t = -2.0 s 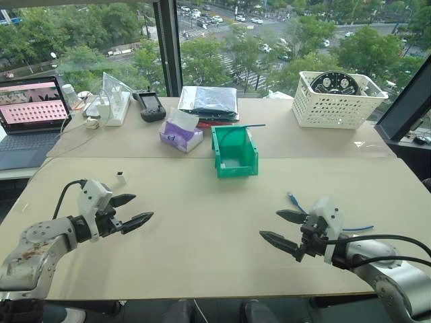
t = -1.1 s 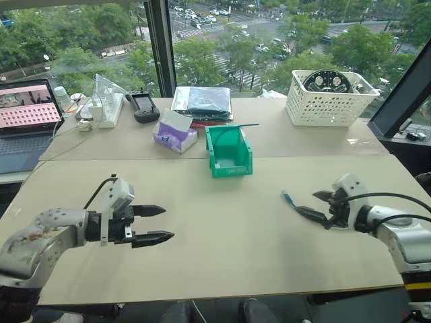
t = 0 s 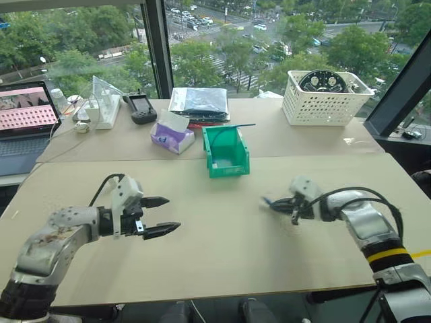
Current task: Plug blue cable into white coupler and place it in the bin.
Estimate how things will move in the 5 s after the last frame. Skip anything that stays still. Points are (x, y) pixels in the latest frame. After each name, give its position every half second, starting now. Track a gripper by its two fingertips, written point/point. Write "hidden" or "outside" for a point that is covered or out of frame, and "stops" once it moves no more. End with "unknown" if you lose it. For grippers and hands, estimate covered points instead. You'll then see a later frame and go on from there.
blue network cable: (302, 213) (253, 213) (243, 213) (243, 213) (243, 213) (243, 213) (254, 213) (272, 205) (278, 209) (280, 206) (282, 203)
left gripper: (170, 201)/(181, 224) (188, 213)/(194, 241) (203, 213)/(204, 242) (207, 215)/(204, 244) (204, 219)/(198, 247) (213, 215)/(209, 240) (220, 218)/(221, 224) (243, 216)/(245, 221) (251, 222)/(252, 229) (249, 221)/(253, 230) (246, 219)/(255, 231)
right gripper: (273, 203)/(270, 207) (232, 212)/(235, 225) (227, 184)/(228, 210) (264, 185)/(252, 210) (287, 203)/(269, 223) (293, 201)/(272, 220) (287, 216)/(269, 229) (264, 227)/(259, 227) (249, 219)/(244, 220) (256, 216)/(252, 217) (264, 212)/(259, 213)

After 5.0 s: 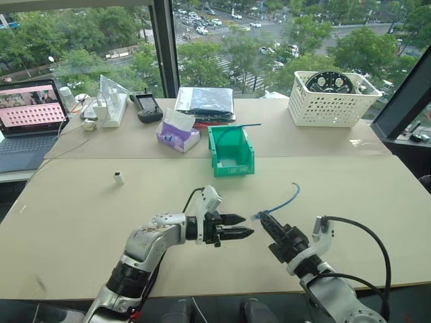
blue network cable: (282, 203) (287, 198) (312, 179) (313, 164) (307, 156) (315, 159) (310, 163) (299, 169) (294, 180) (271, 184) (271, 184)
white coupler: (119, 178) (119, 178) (119, 178) (119, 178) (119, 178) (124, 179) (173, 189) (246, 207) (247, 208) stops
left gripper: (246, 219)/(255, 231) (202, 198)/(214, 212) (162, 195)/(176, 206) (128, 202)/(145, 209) (114, 184)/(137, 188) (121, 180)/(132, 181) (172, 188)/(178, 191) (246, 205)/(248, 211) (244, 206)/(248, 214) (246, 210)/(251, 217) (245, 210)/(250, 218)
right gripper: (264, 212)/(259, 213) (267, 205)/(262, 207) (287, 188)/(282, 191) (287, 176)/(283, 179) (282, 171)/(277, 174) (291, 171)/(286, 175) (286, 176)/(282, 179) (275, 183)/(271, 186) (272, 195)/(267, 199) (257, 199)/(252, 203) (257, 200)/(252, 203)

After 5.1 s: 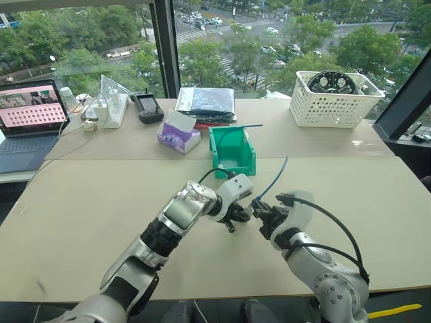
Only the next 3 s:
blue network cable: (271, 184) (270, 185) (269, 186) (264, 184) (267, 185) (258, 158) (233, 130)
white coupler: (247, 211) (246, 212) (246, 213) (247, 216) (249, 217) (246, 184) (230, 151)
left gripper: (244, 210)/(250, 218) (244, 211)/(249, 219) (243, 211)/(248, 219) (244, 214)/(249, 221) (240, 213)/(248, 225) (217, 198)/(232, 212) (193, 180)/(212, 191)
right gripper: (257, 200)/(252, 203) (256, 200)/(251, 203) (255, 201)/(251, 205) (253, 205)/(249, 209) (256, 207)/(252, 210) (253, 171)/(249, 174) (234, 135)/(231, 138)

